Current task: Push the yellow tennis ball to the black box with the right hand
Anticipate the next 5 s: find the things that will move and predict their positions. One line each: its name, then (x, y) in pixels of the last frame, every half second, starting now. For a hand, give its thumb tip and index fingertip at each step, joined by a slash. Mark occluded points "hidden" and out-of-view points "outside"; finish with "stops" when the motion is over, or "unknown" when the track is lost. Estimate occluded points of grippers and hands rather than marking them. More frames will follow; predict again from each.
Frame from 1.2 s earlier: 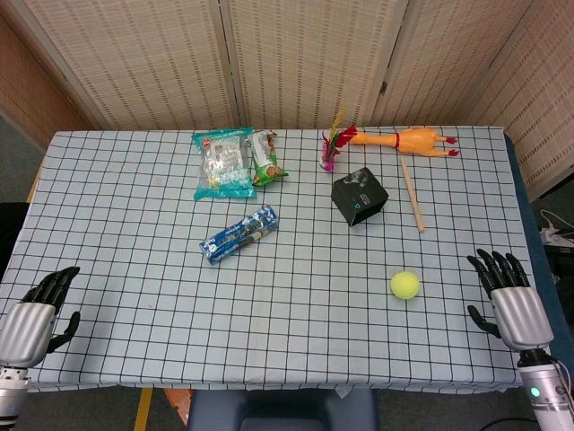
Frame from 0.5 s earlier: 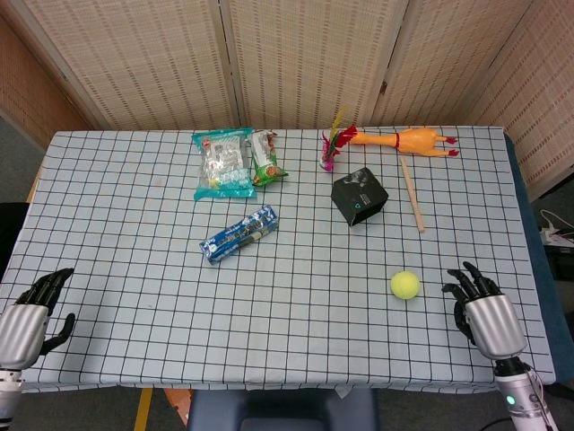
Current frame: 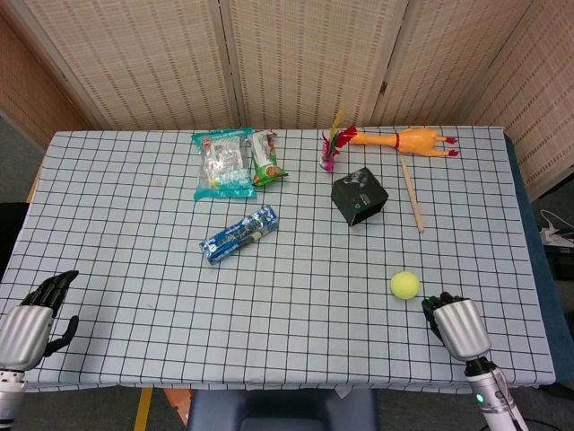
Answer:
yellow tennis ball: (404, 285) (404, 285) (402, 281) (397, 272) (391, 260) (387, 248) (382, 239) (376, 234) (374, 232) (372, 227) (366, 218)
left robot hand: (76, 317)/(77, 272) (79, 319)/(82, 274) (80, 319)/(84, 274) (81, 320)/(85, 275) (82, 320)/(86, 275) stops
right robot hand: (429, 312)/(424, 305) (418, 309)/(415, 302) (410, 303)/(406, 297) (401, 294)/(398, 288) (393, 281)/(390, 274) (389, 267)/(387, 260) (390, 255)/(387, 248) (386, 250)/(383, 244) (379, 251)/(377, 246) (374, 247)/(371, 242) (370, 250)/(362, 241)

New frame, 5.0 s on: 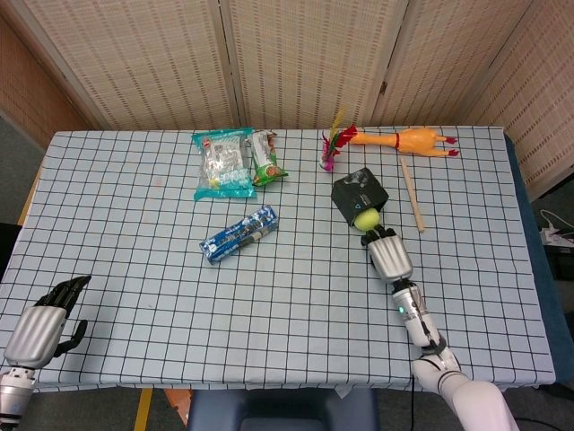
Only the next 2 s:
right robot hand: (370, 250)/(362, 241) (369, 247)/(363, 233) (365, 252)/(359, 224) (360, 258)/(353, 215) (360, 261)/(352, 215)

